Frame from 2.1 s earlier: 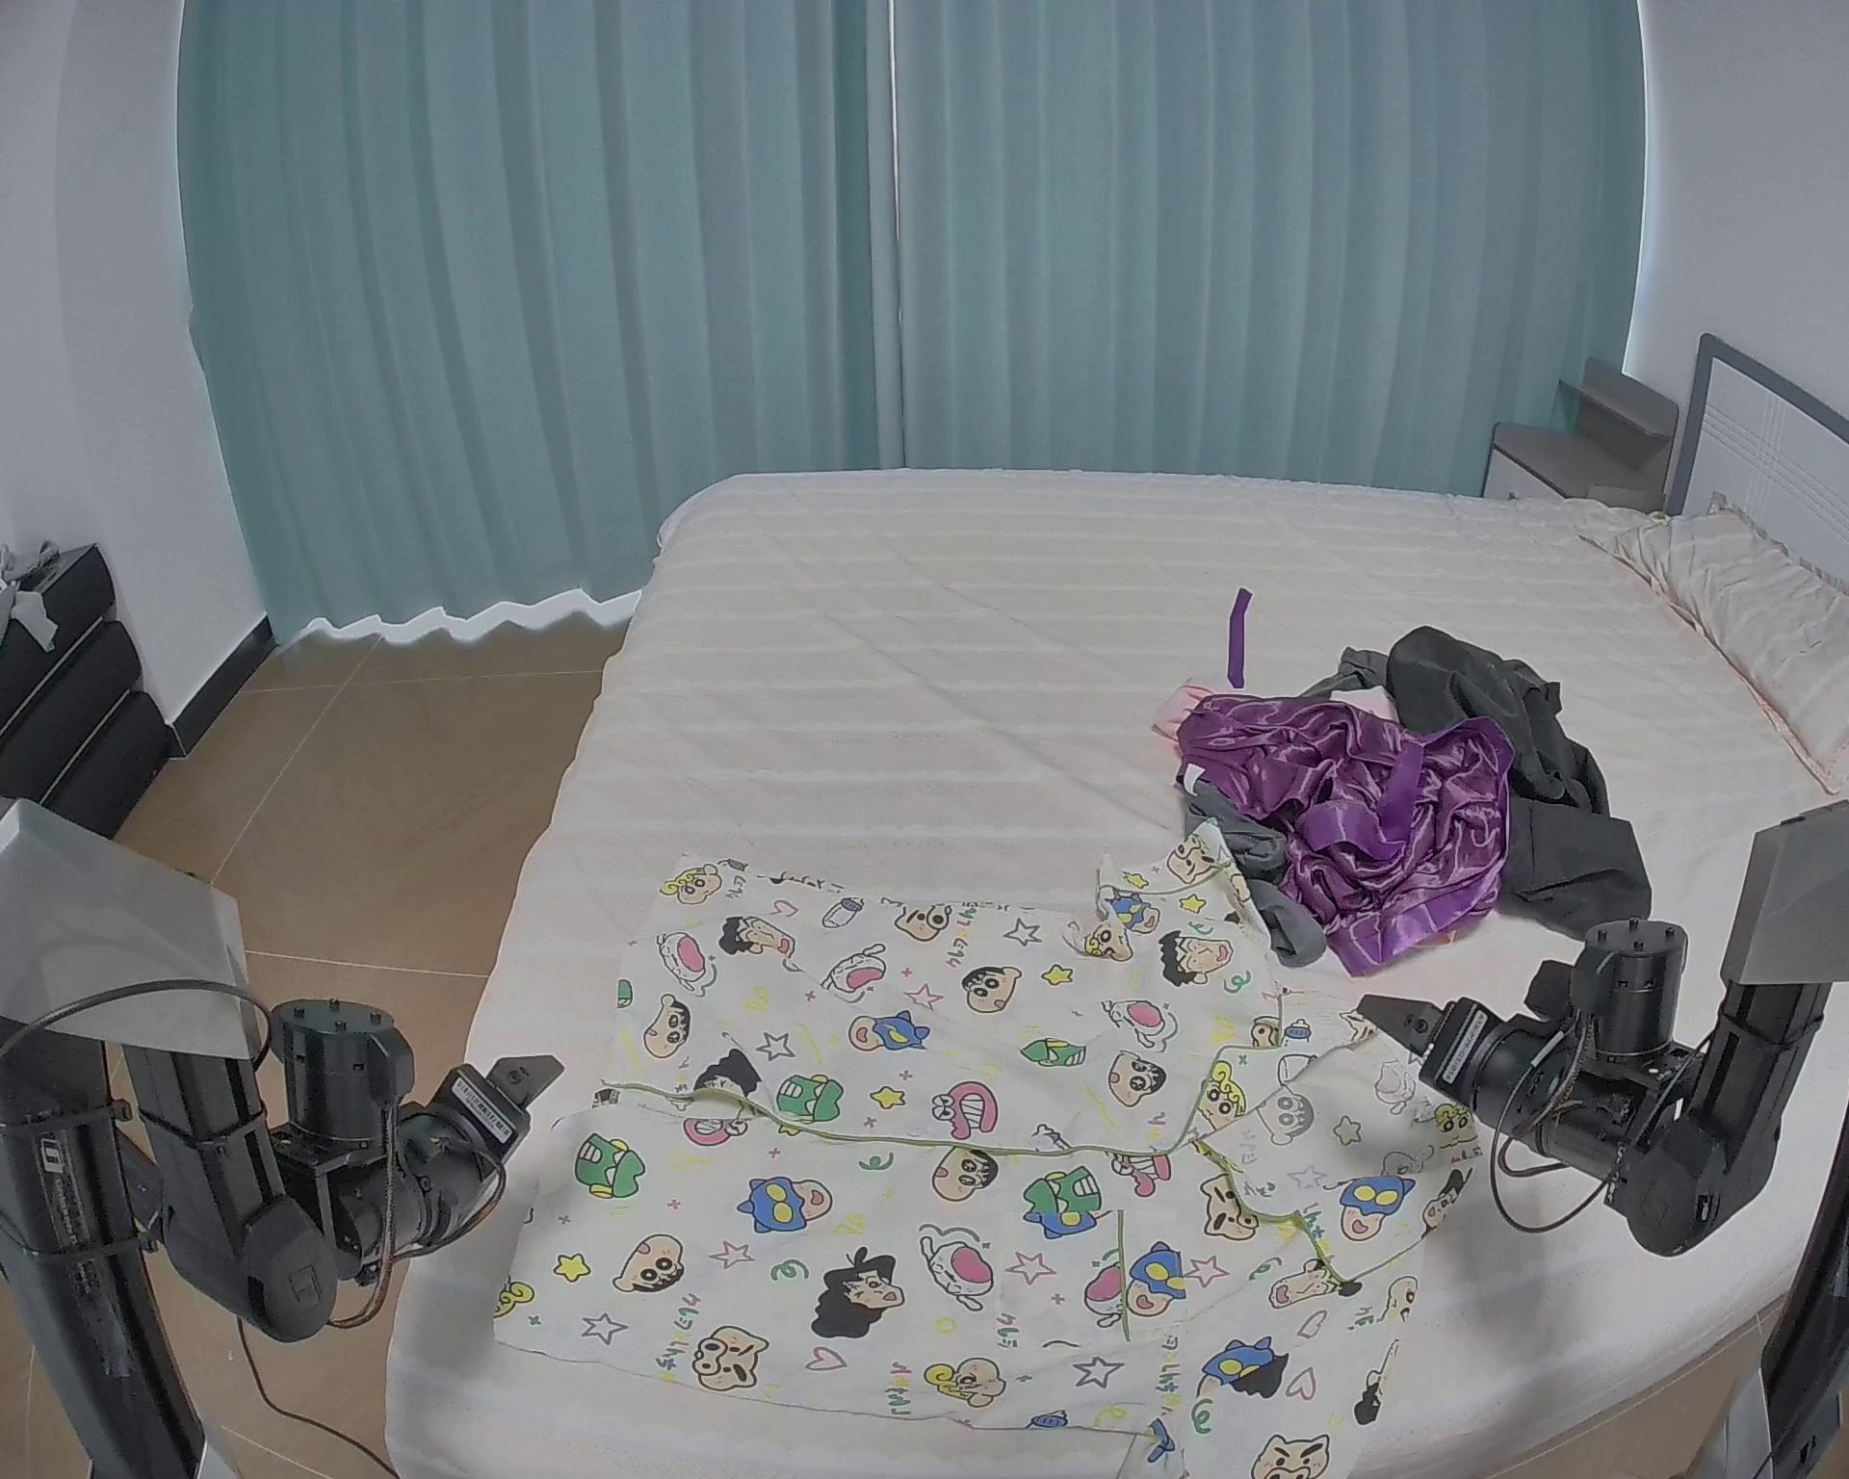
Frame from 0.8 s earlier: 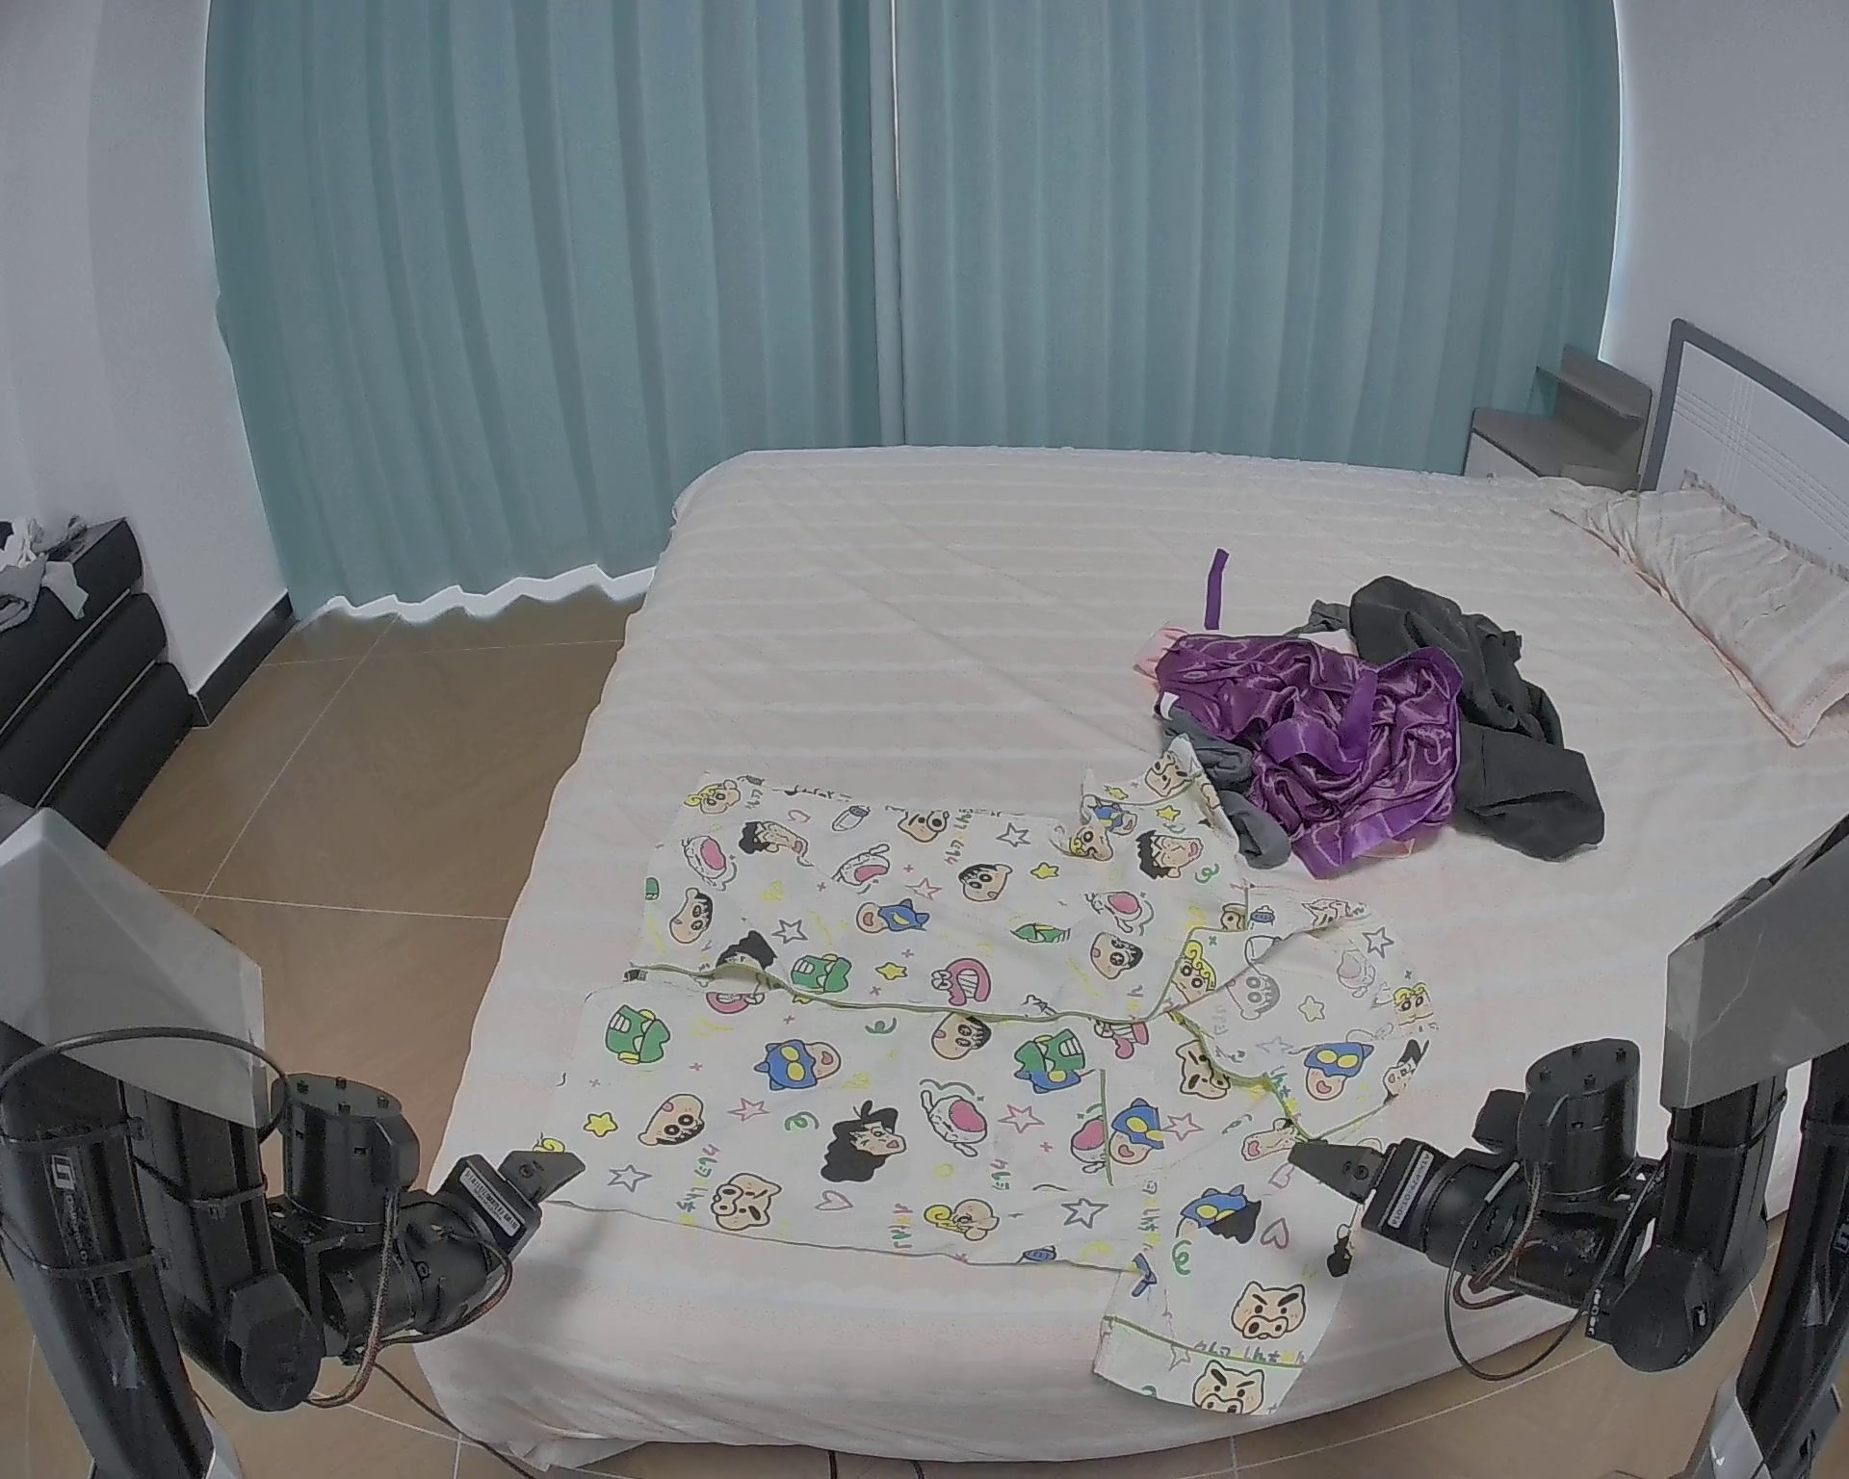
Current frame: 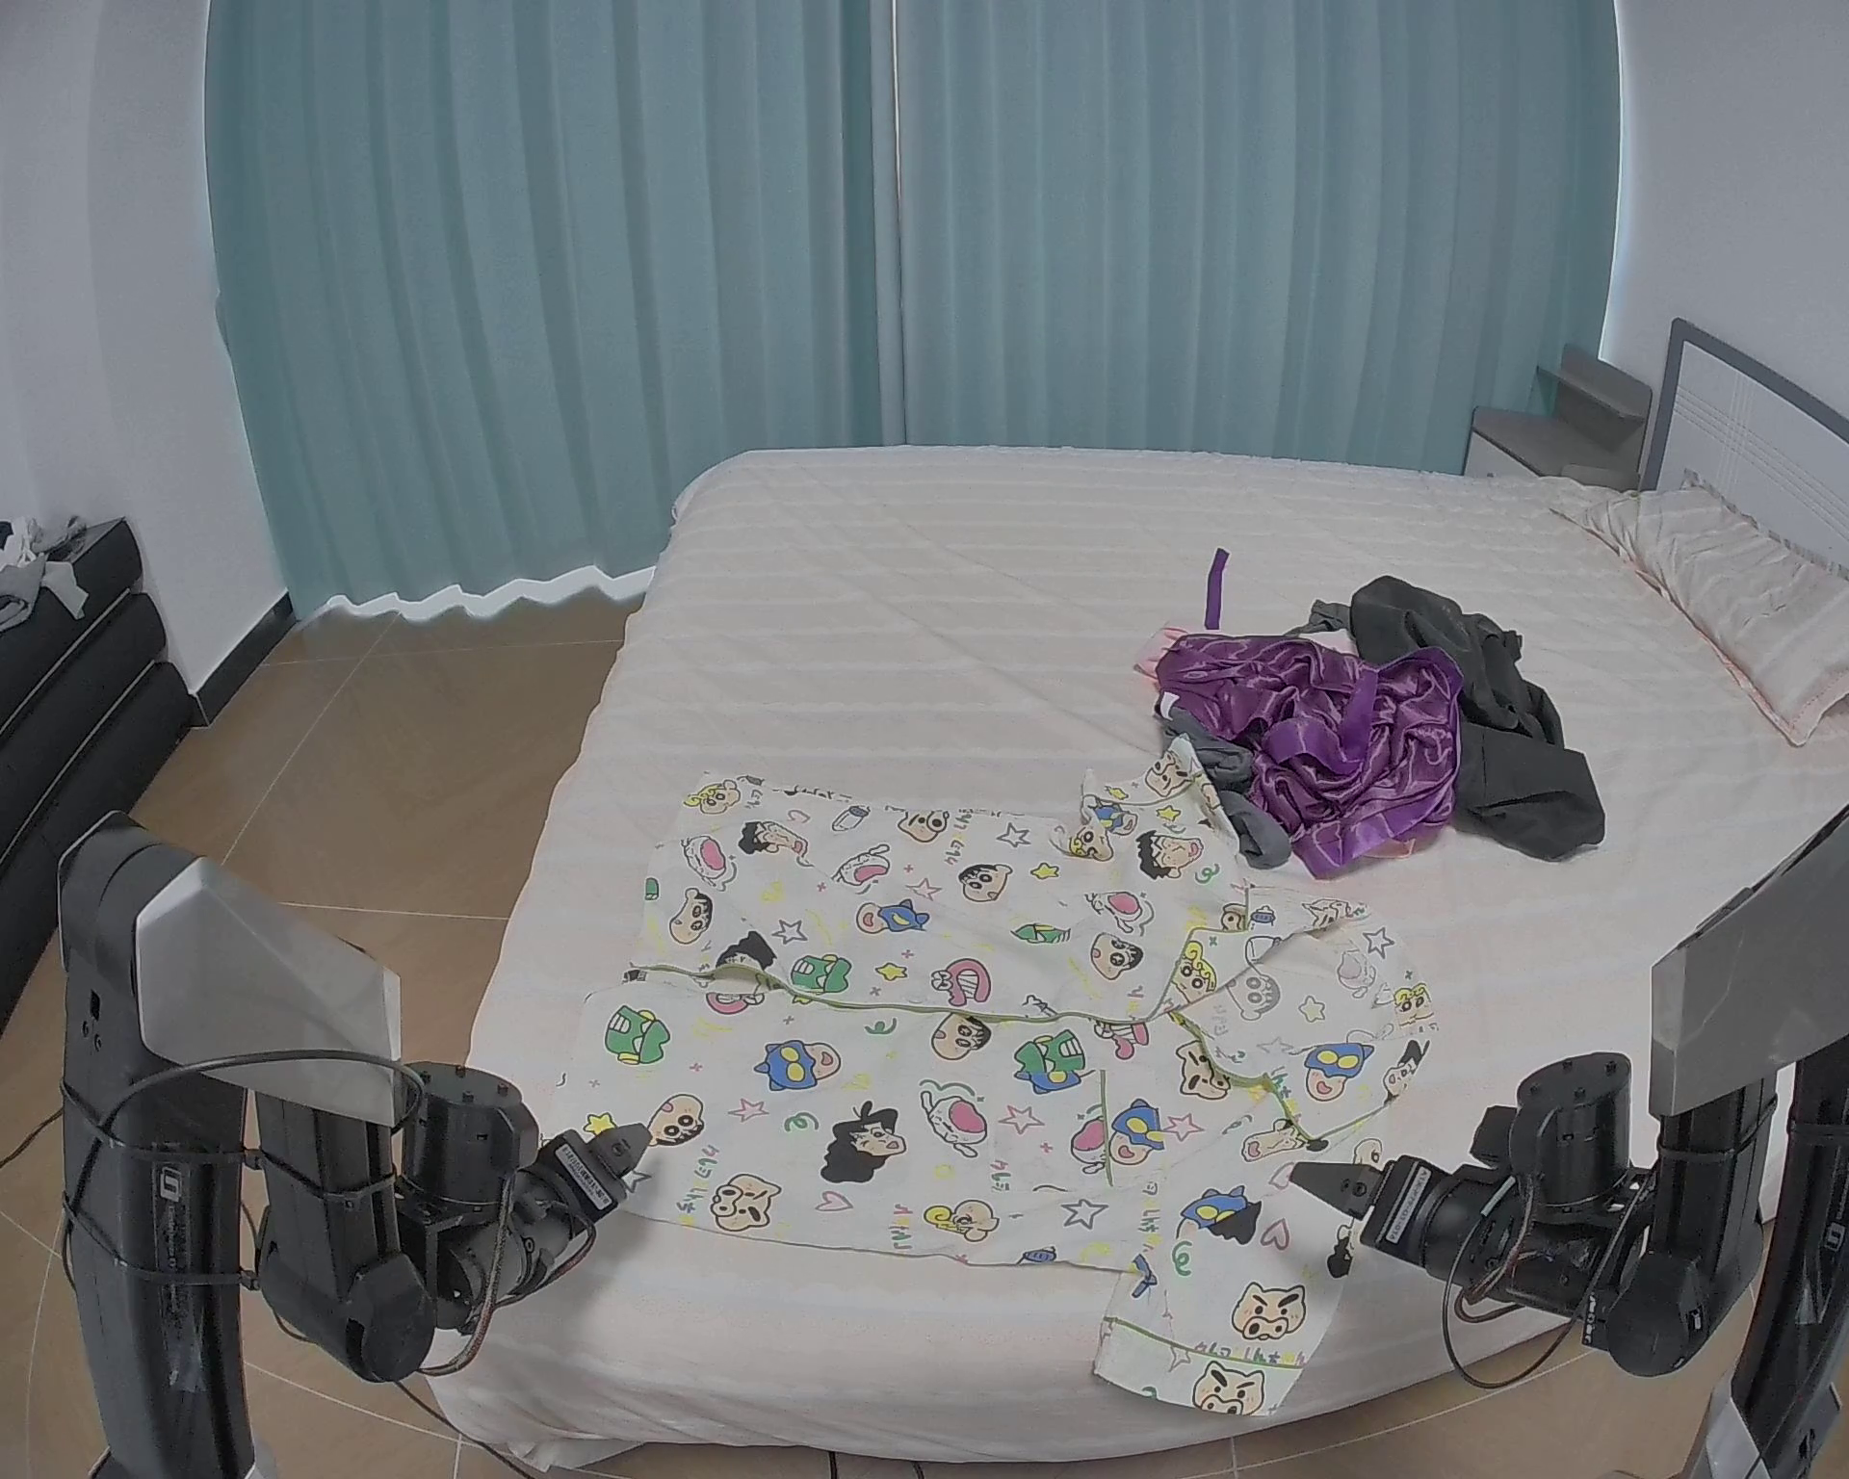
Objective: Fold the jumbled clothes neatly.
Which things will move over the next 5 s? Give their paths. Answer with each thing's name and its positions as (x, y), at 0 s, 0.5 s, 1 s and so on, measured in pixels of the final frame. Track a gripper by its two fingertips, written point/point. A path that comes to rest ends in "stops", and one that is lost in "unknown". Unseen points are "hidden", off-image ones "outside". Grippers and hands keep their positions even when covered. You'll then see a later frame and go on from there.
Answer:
robot's left gripper: (547, 1204)/(640, 1135) (557, 1185)/(652, 1118) (588, 1152)/(592, 1149) (578, 1146)/(581, 1143) stops
robot's right gripper: (1300, 1170)/(1390, 1213) (1297, 1194)/(1390, 1235) (1265, 1173)/(1362, 1211) (1289, 1171)/(1384, 1206) (1314, 1179)/(1328, 1183) (1340, 1069)/(1344, 1070) (1322, 1054)/(1417, 1089) (1339, 1113)/(1433, 1151) (1237, 1226)/(1344, 1255) (1250, 1224)/(1310, 1242) (1351, 1262)/(1357, 1263)

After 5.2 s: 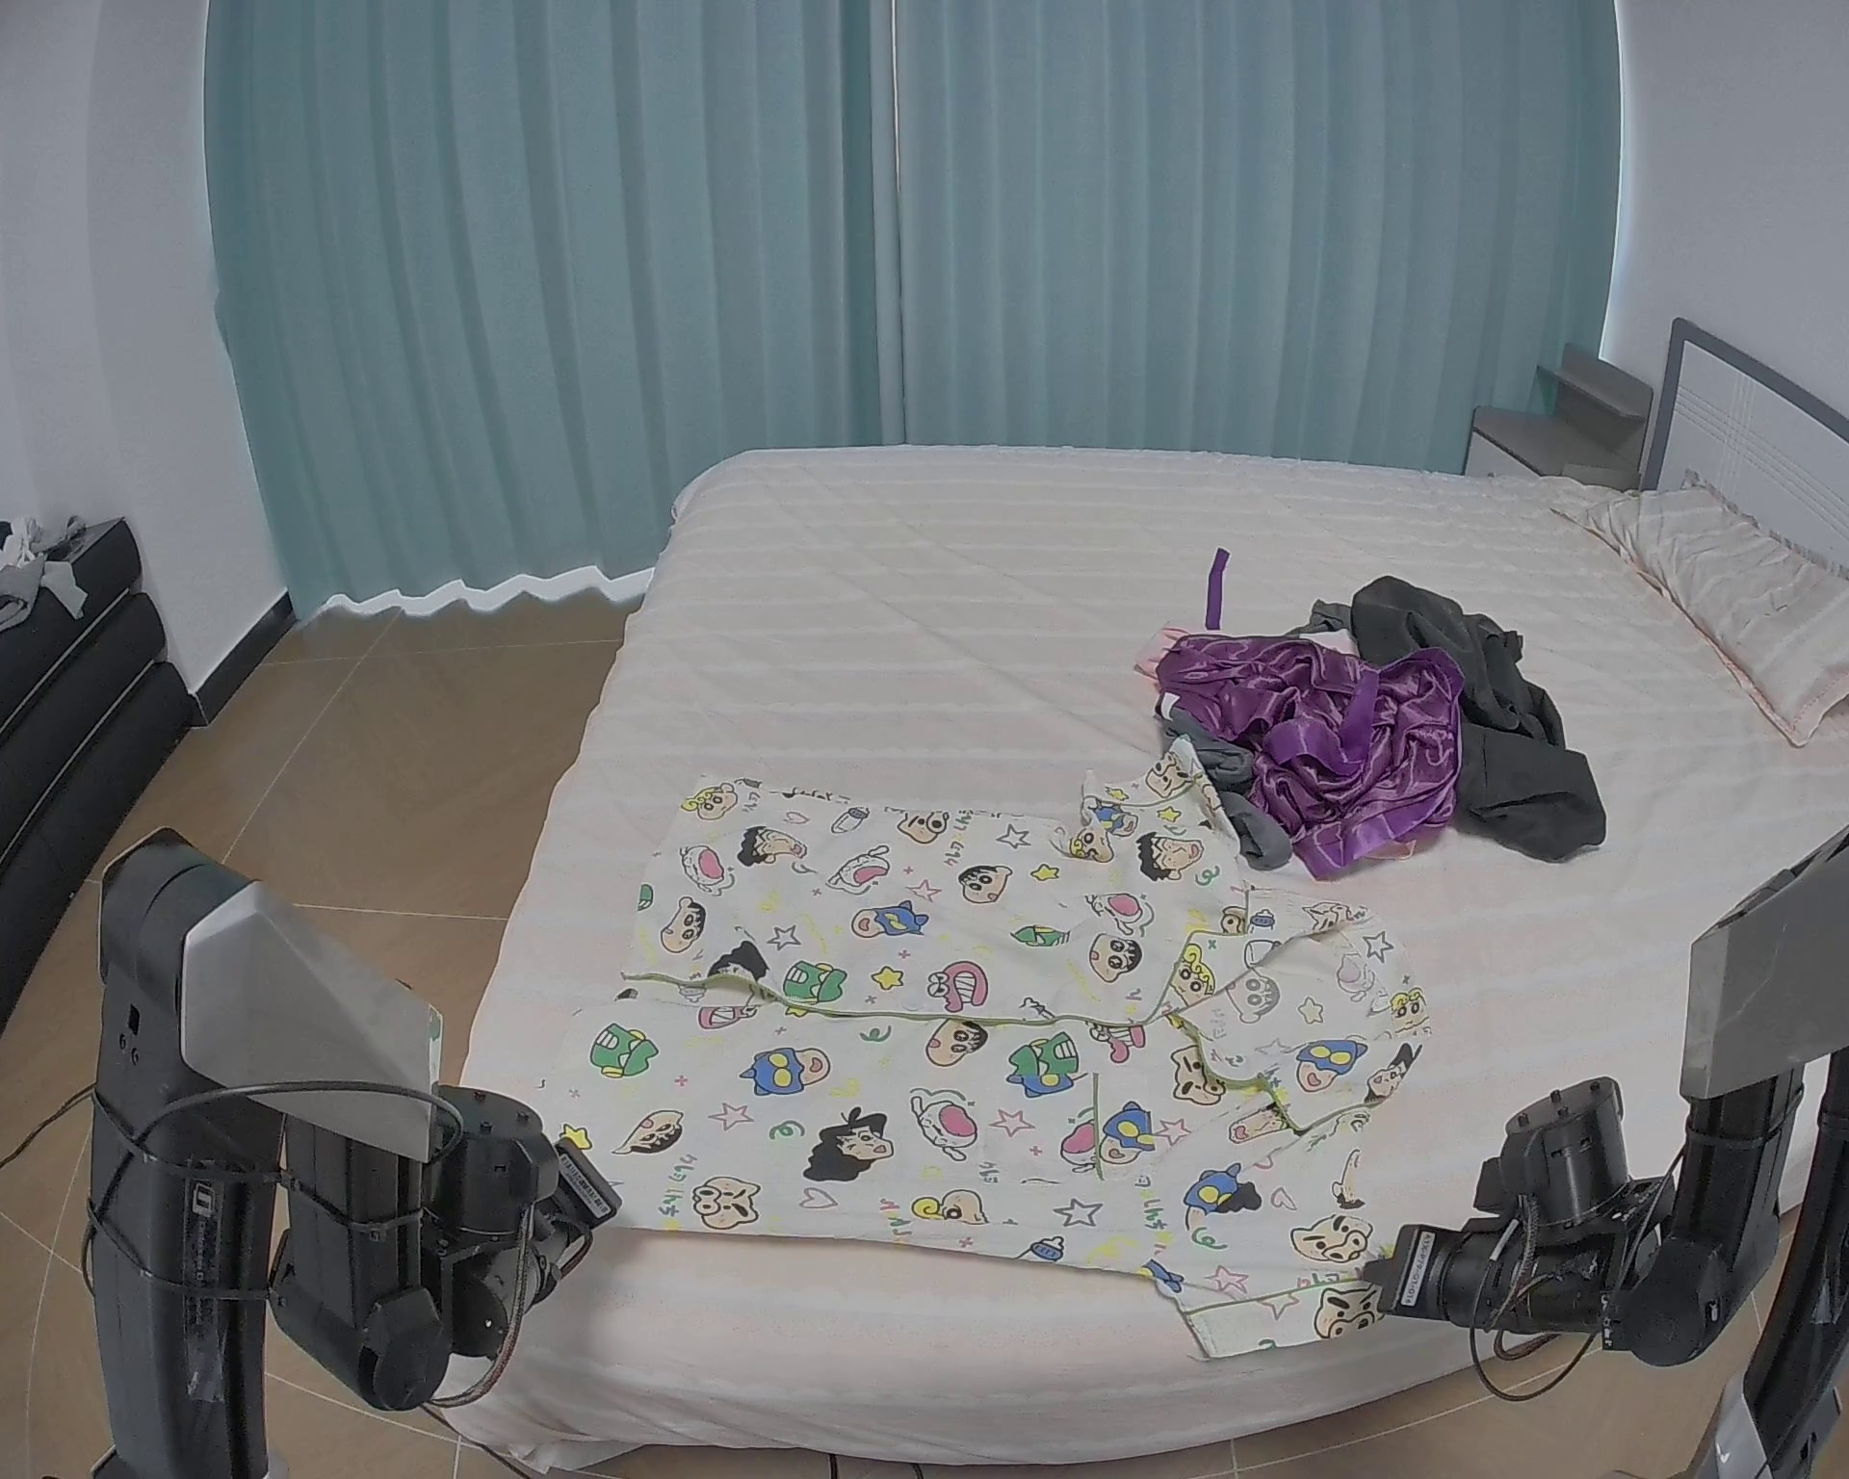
white cartoon-print pajama shirt: (994, 1040) (986, 1071) (981, 1094) (970, 1123) stops
robot's left gripper: (558, 1166)/(562, 1163) (551, 1243)/(556, 1241) (549, 1267)/(554, 1265) (535, 1323)/(541, 1321) (534, 1335)/(553, 1332) (441, 1275)/(561, 1231) (472, 1161)/(577, 1116) (510, 1134)/(615, 1104) (553, 1124)/(558, 1122) (525, 1083)/(529, 1081) (514, 1069)/(537, 1059)
robot's right gripper: (1371, 1269)/(1376, 1270) (1391, 1297)/(1397, 1298) (1405, 1336)/(1411, 1336) (1398, 1379)/(1404, 1379) (1388, 1402)/(1407, 1399) (1342, 1370)/(1462, 1355) (1342, 1313)/(1457, 1309) stops

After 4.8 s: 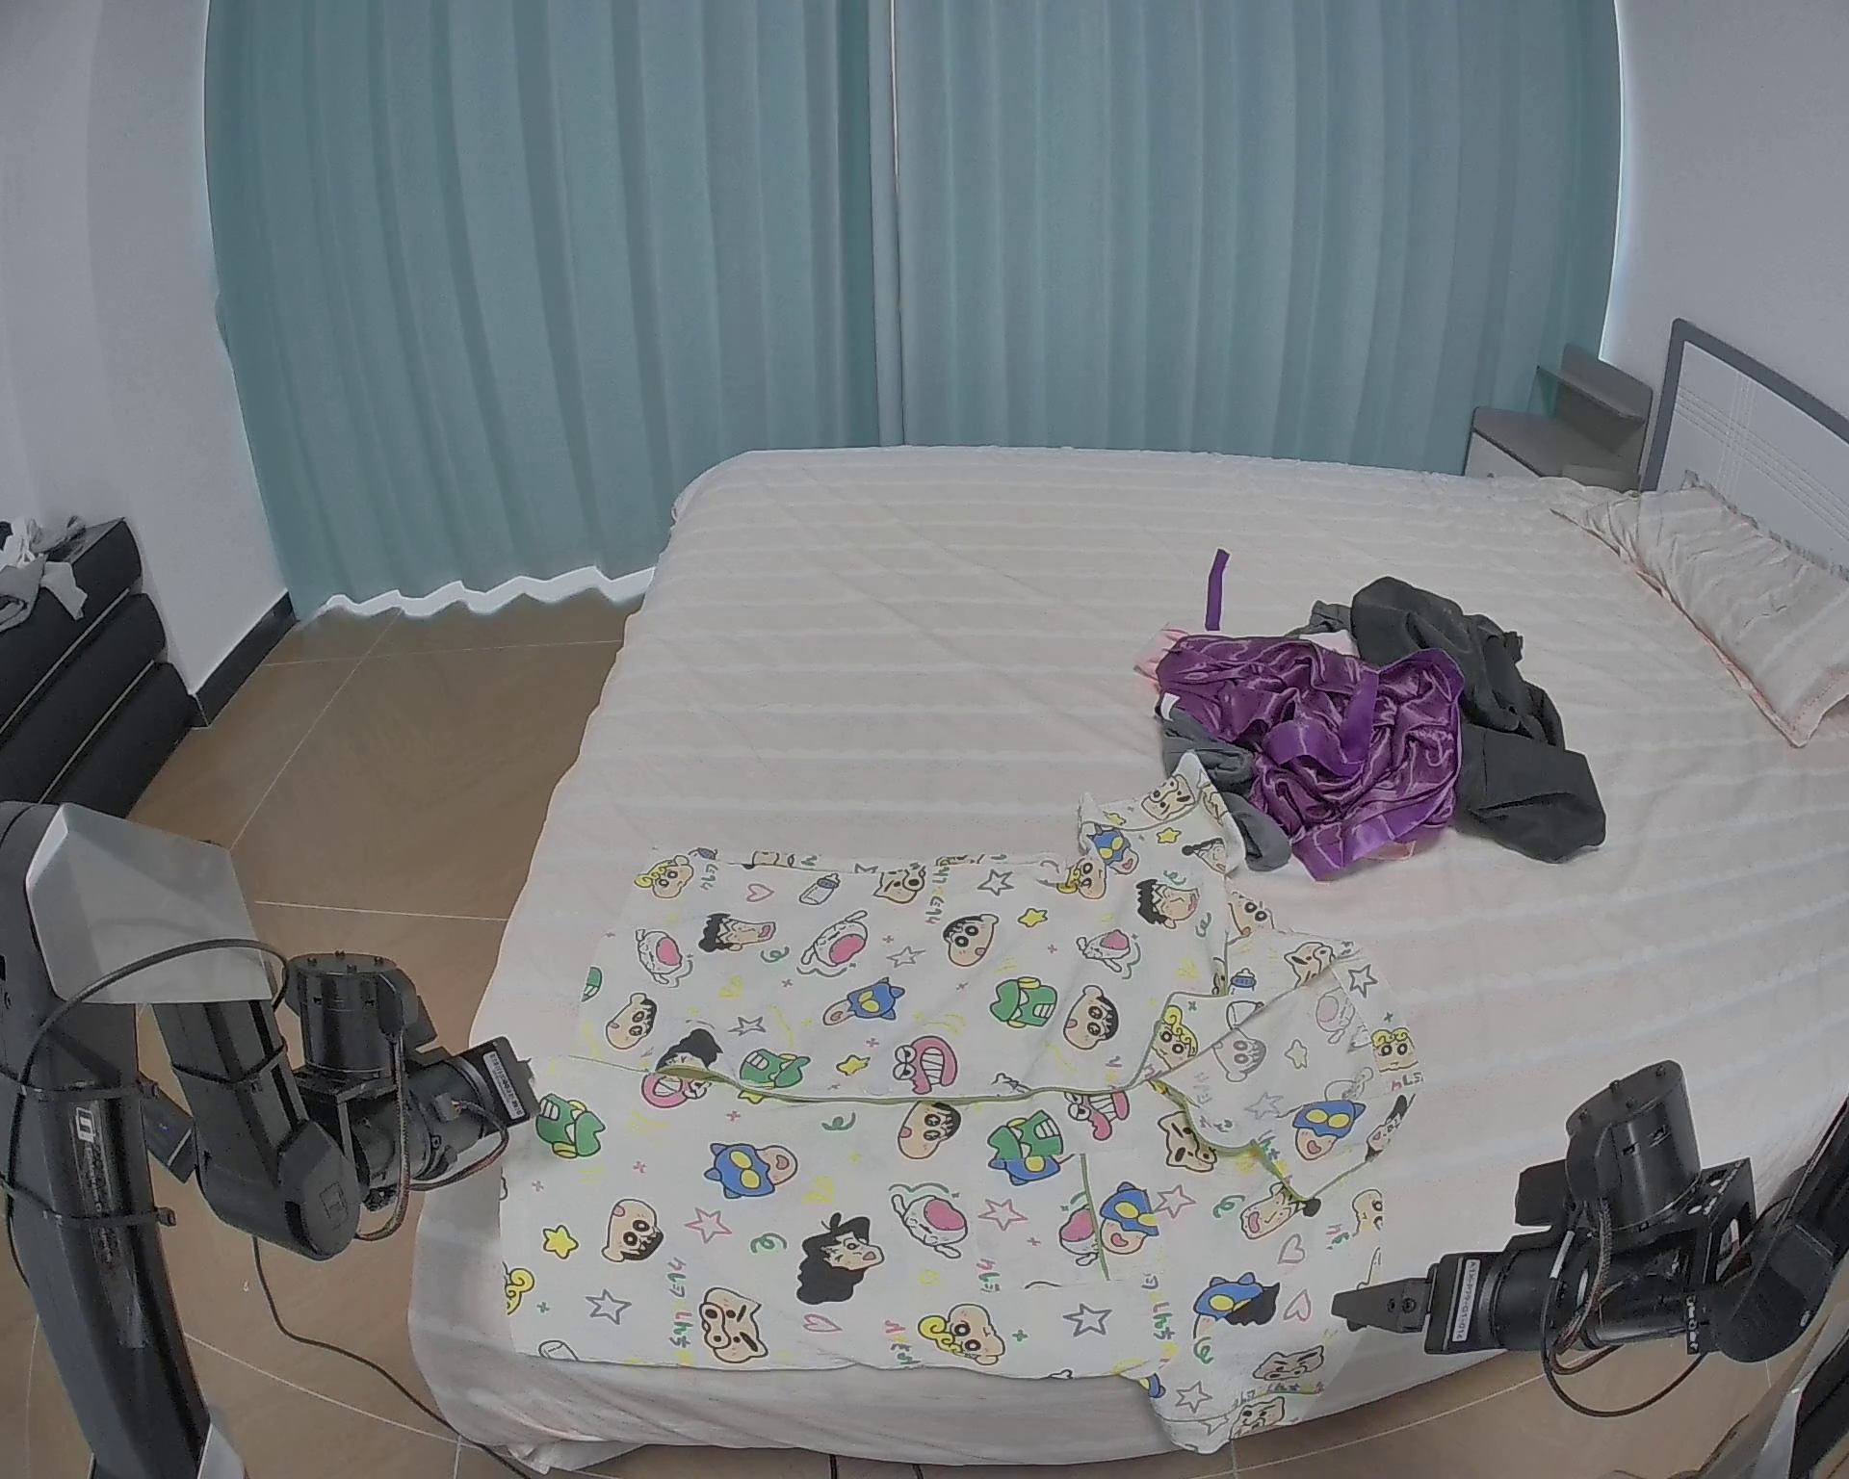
white cartoon-print pajama shirt: (962, 1124) (964, 1124) (965, 1124) (965, 1147) (965, 1169) (965, 1200) (965, 1237) (924, 1237) (888, 1243) stops
robot's left gripper: (518, 1069)/(522, 1067) (463, 1083)/(552, 1032) (414, 1081)/(489, 1004) (430, 1102)/(501, 1017) (440, 1112)/(507, 1022) (446, 1118)/(513, 1027) (453, 1125)/(516, 1029) (462, 1128)/(526, 1033) (463, 1132)/(525, 1036) (487, 1135)/(544, 1032) (495, 1144)/(551, 1041)
robot's right gripper: (1340, 1302)/(1452, 1299) (1340, 1302)/(1452, 1300) (1338, 1305)/(1451, 1302) (1338, 1305)/(1450, 1302) (1336, 1297)/(1449, 1296) (1336, 1297)/(1449, 1295) (1337, 1294)/(1449, 1293) (1335, 1242)/(1442, 1256) (1304, 964)/(1395, 1034) (1247, 853)/(1329, 933) (1171, 837)/(1255, 911)

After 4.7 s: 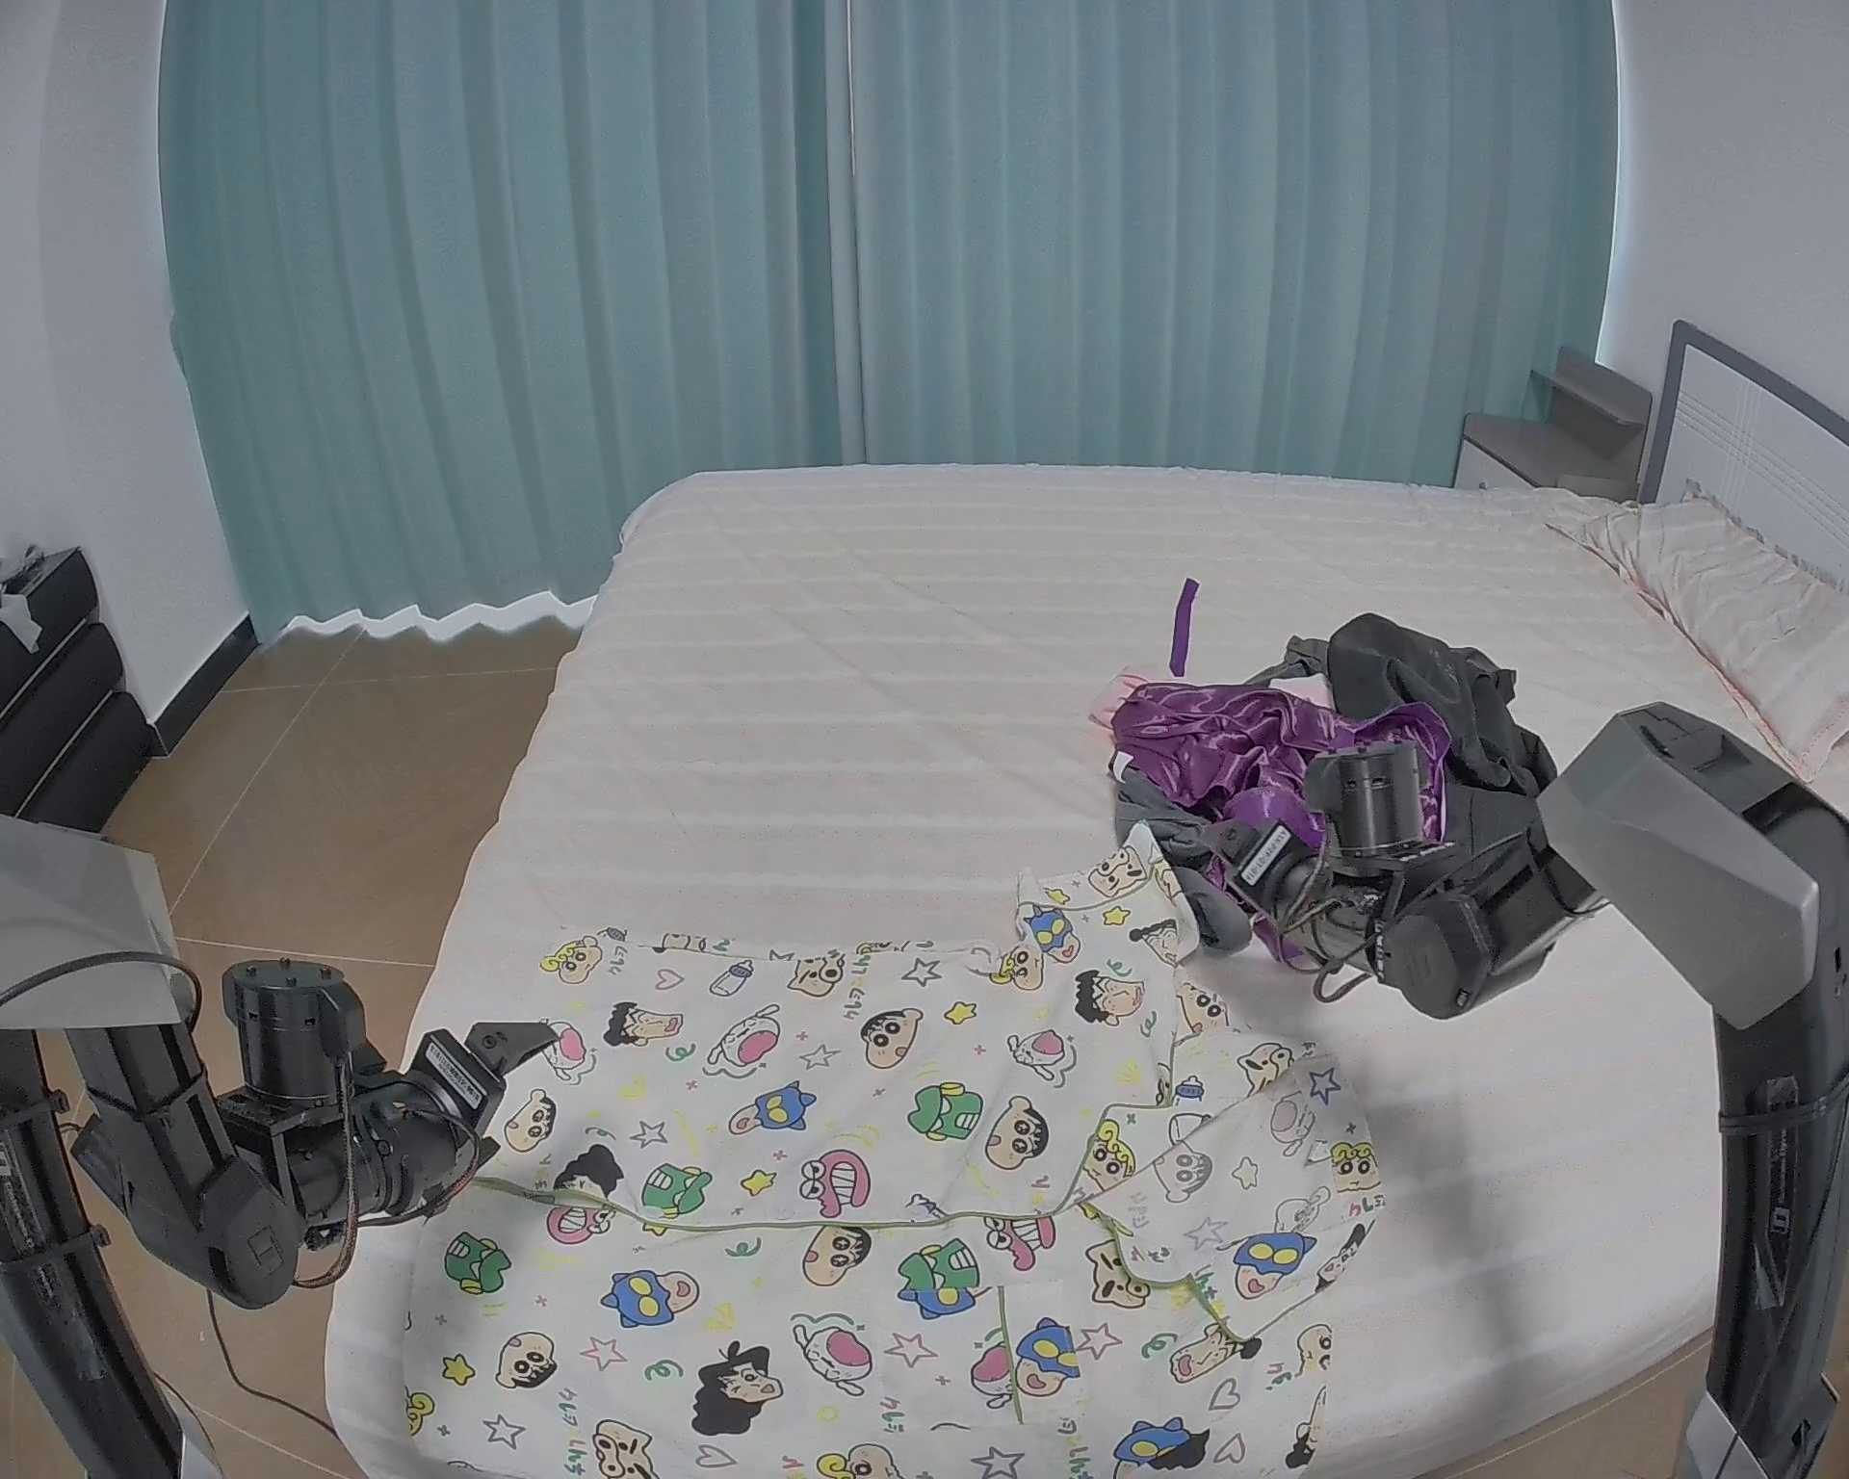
robot's right gripper: (1211, 840)/(1294, 918) (1161, 854)/(1242, 927) (1238, 874)/(1242, 878) (1271, 856)/(1274, 861) (1308, 783)/(1349, 822) (1329, 749)/(1395, 830) (1259, 783)/(1340, 857) (1171, 870)/(1261, 929) (1153, 893)/(1224, 937) (1172, 834)/(1176, 837) (1142, 836)/(1202, 871)

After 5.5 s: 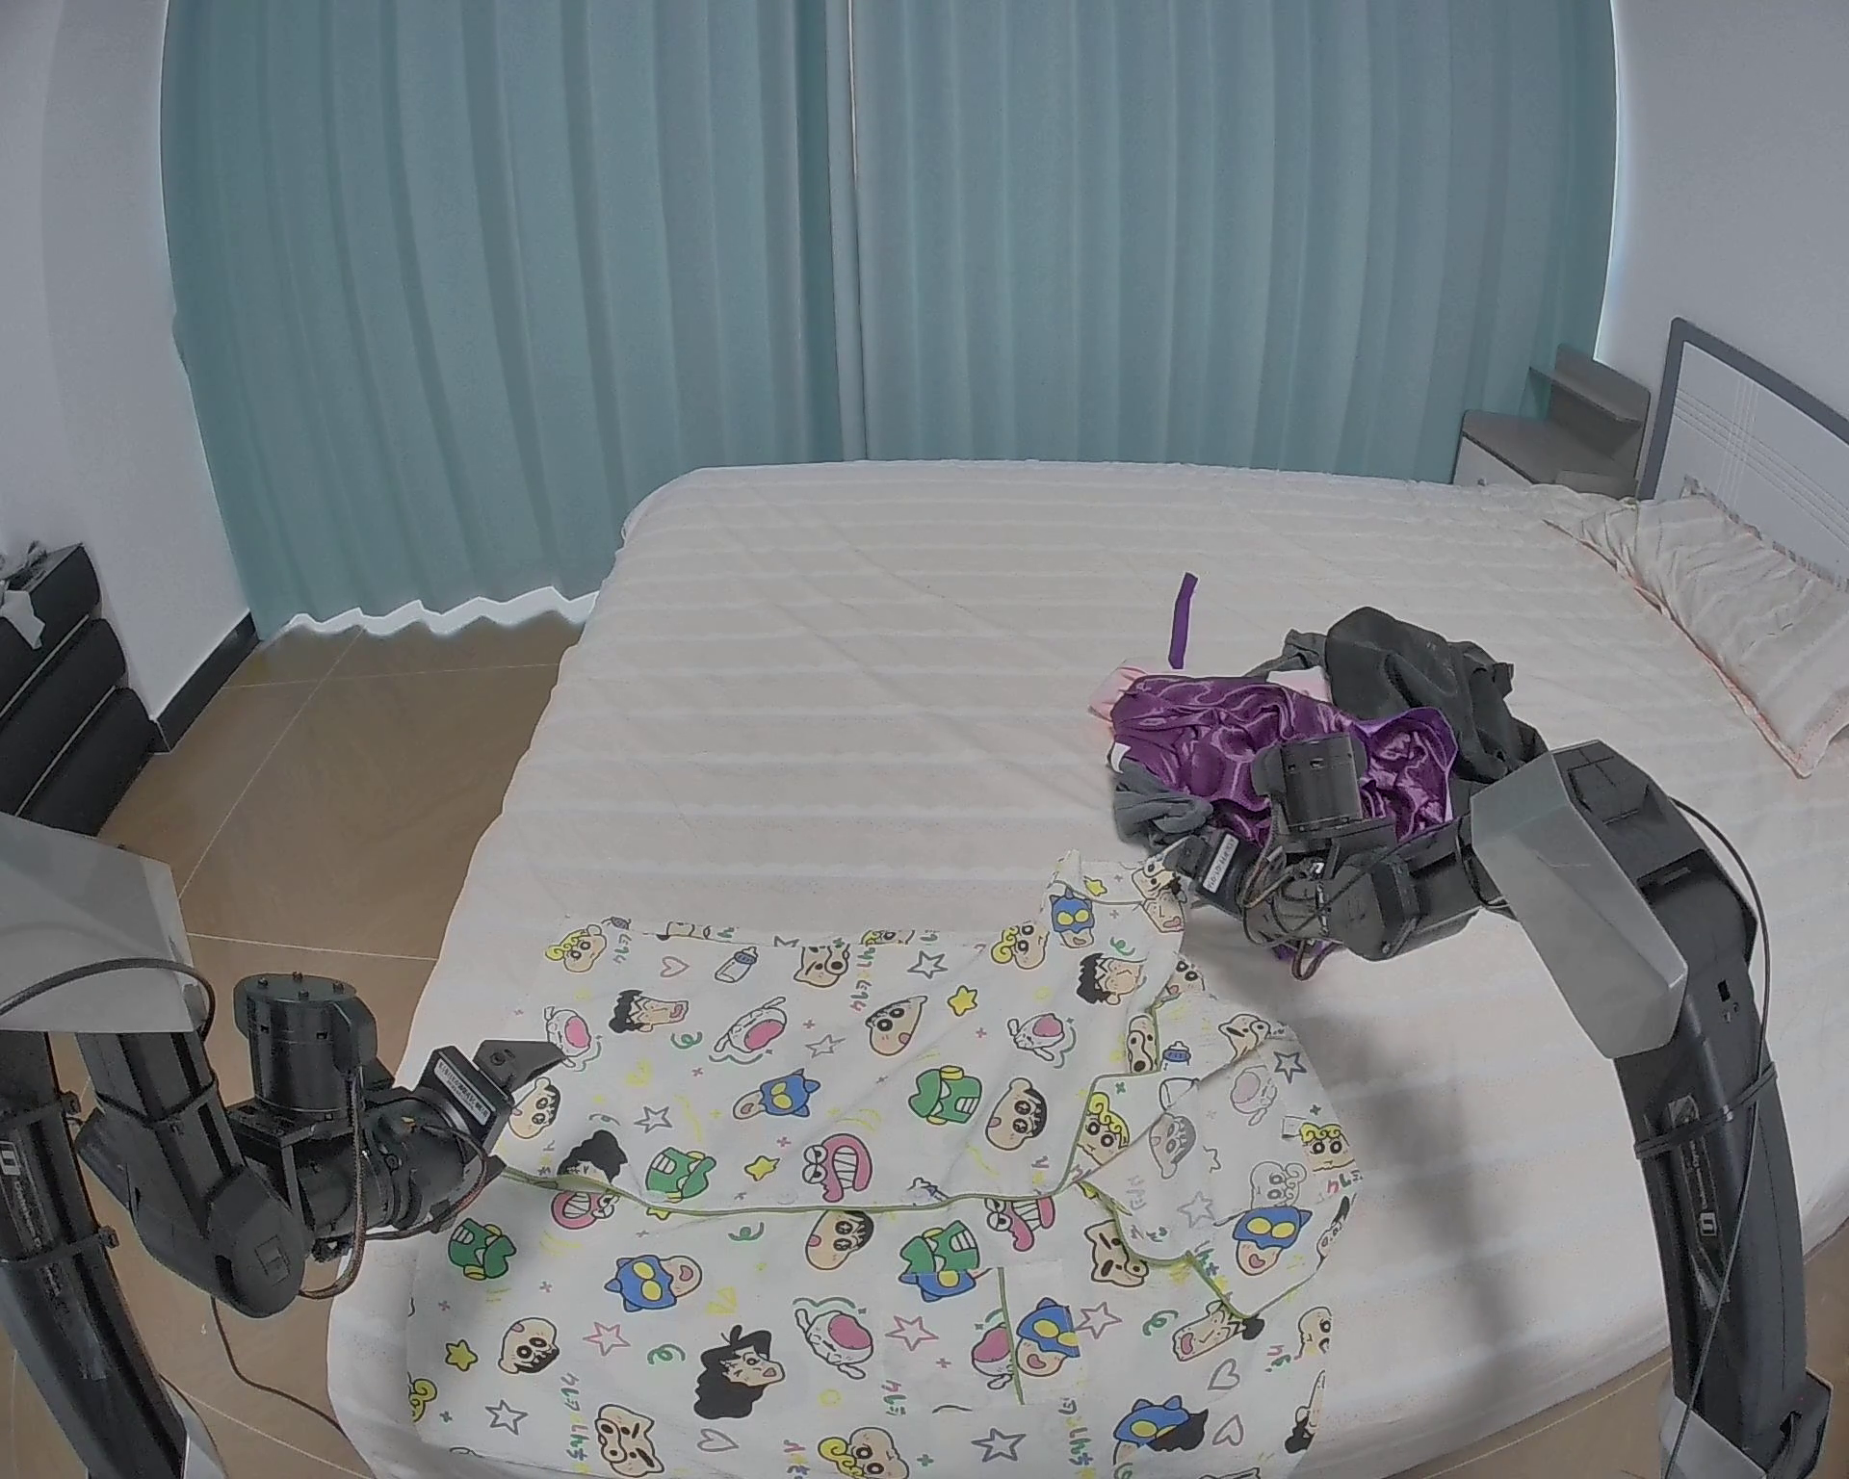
robot's right gripper: (1176, 862)/(1268, 914) (1189, 917)/(1291, 939) (1192, 934)/(1295, 951) (1186, 953)/(1290, 967) (1132, 953)/(1236, 960) (1182, 974)/(1187, 975) (1239, 983)/(1244, 984) (1283, 1027)/(1288, 1028) (1282, 1016)/(1300, 1018) (1205, 906)/(1309, 946) (1199, 908)/(1234, 924)

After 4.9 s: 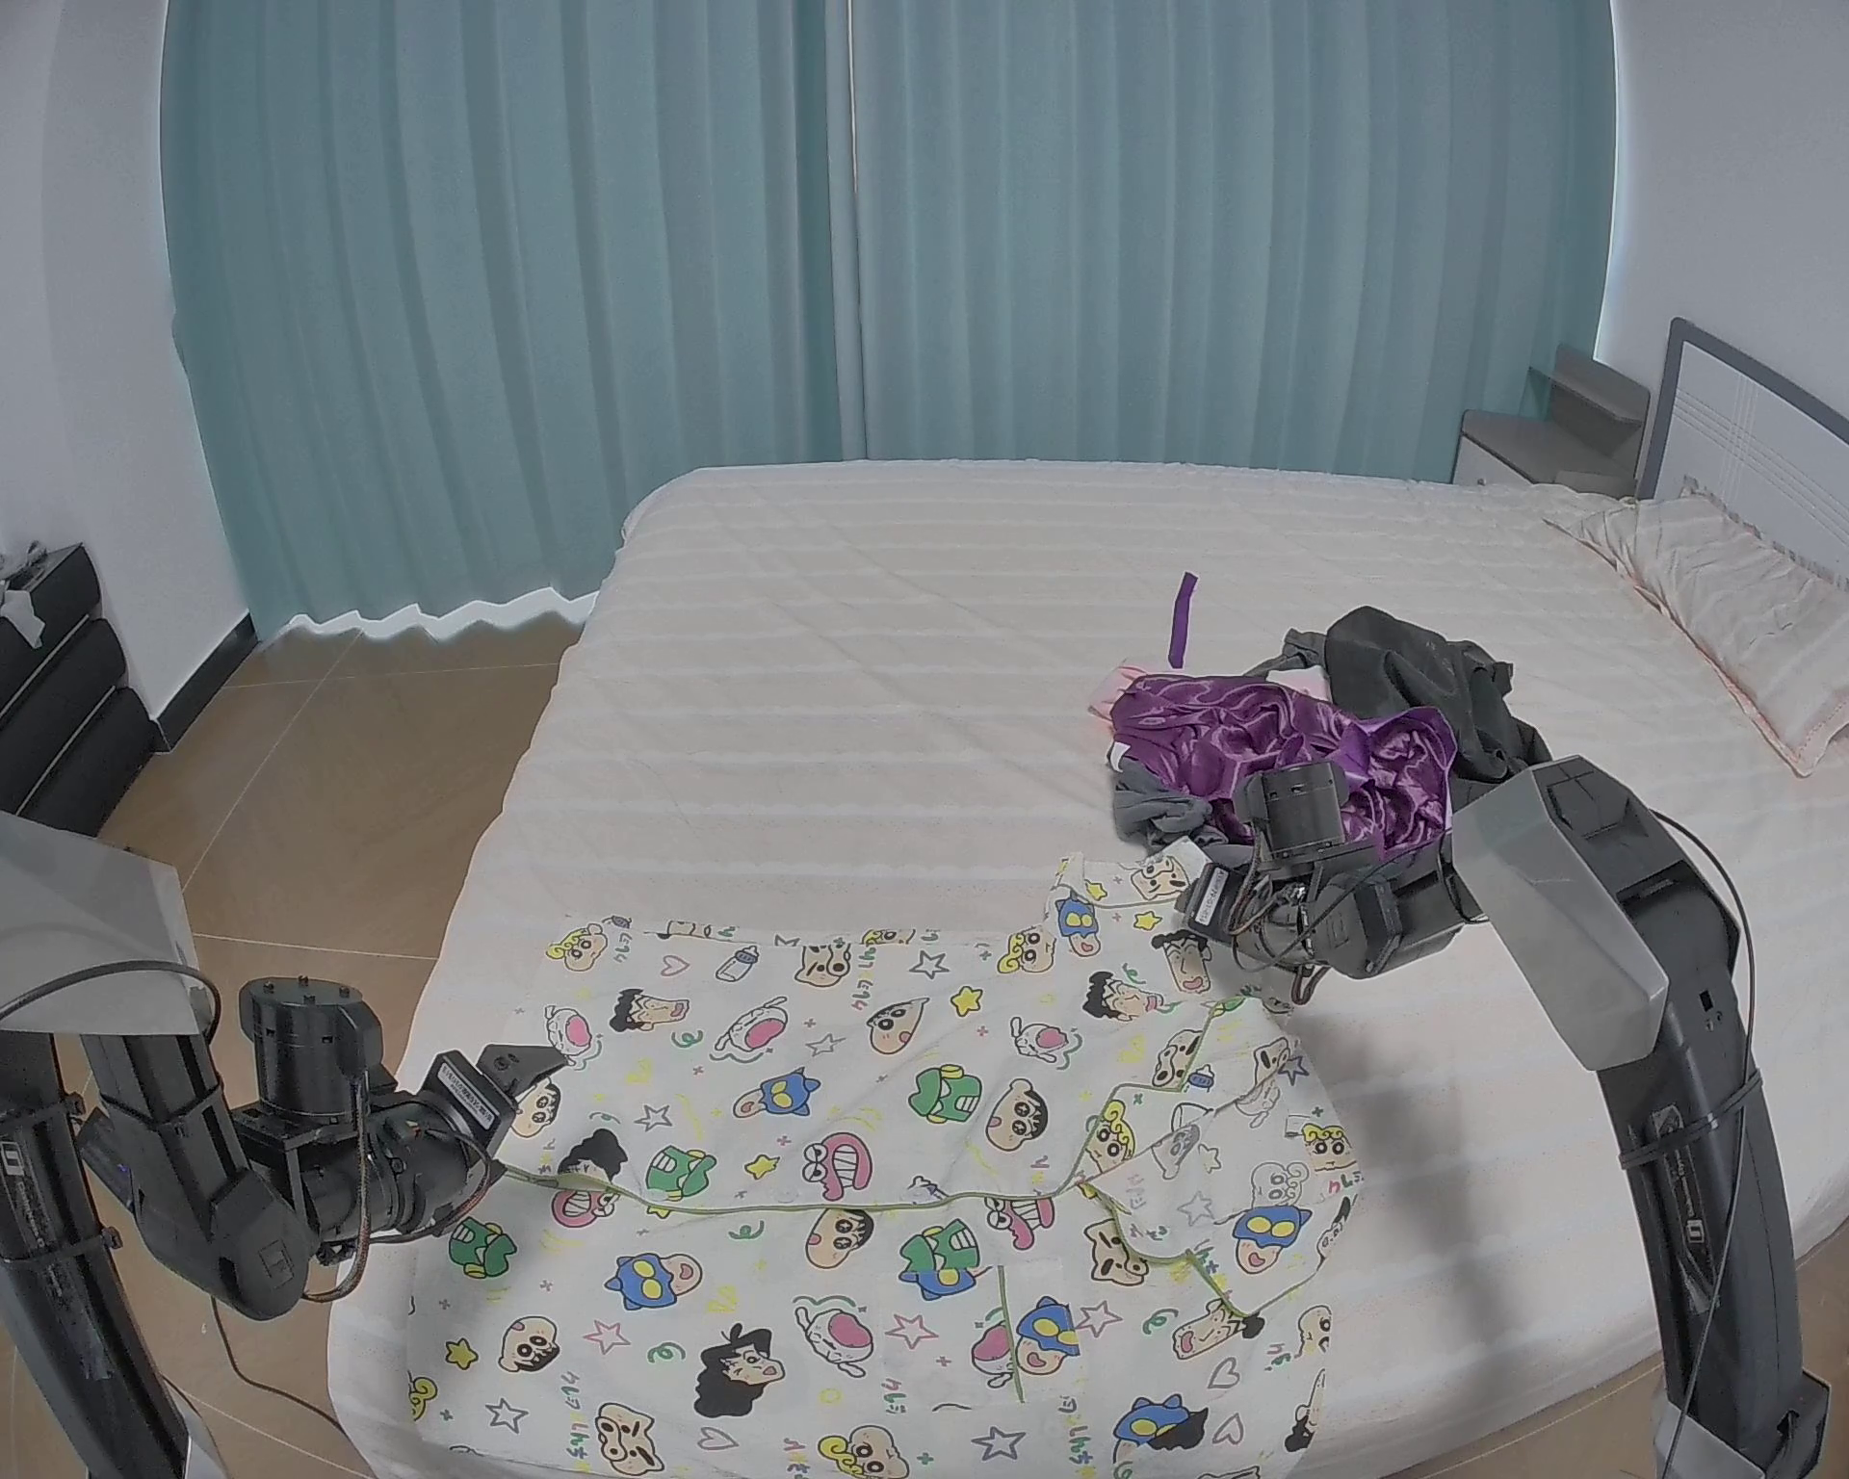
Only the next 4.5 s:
white cartoon-print pajama shirt: (881, 1225) (881, 1223) (881, 1223) (881, 1224) (881, 1199) (882, 1146) (883, 1087) (884, 1040) stops
robot's left gripper: (501, 1162)/(559, 1060) (501, 1162)/(559, 1061) (501, 1162)/(559, 1061) (499, 1165)/(557, 1063) (489, 1187)/(547, 1085) (479, 1235)/(539, 1134) (464, 1303)/(550, 1228) (462, 1280)/(567, 1226) (487, 1283)/(594, 1235) (494, 1265)/(601, 1220)
robot's right gripper: (1184, 904)/(1259, 937) (1222, 838)/(1227, 841) (1201, 841)/(1260, 878) (1198, 896)/(1298, 939) (1301, 939)/(1405, 986) (1320, 1048)/(1413, 1122) (1316, 1099)/(1404, 1169) (1317, 1090)/(1403, 1161) (1321, 1086)/(1406, 1157) (1323, 1076)/(1407, 1148)

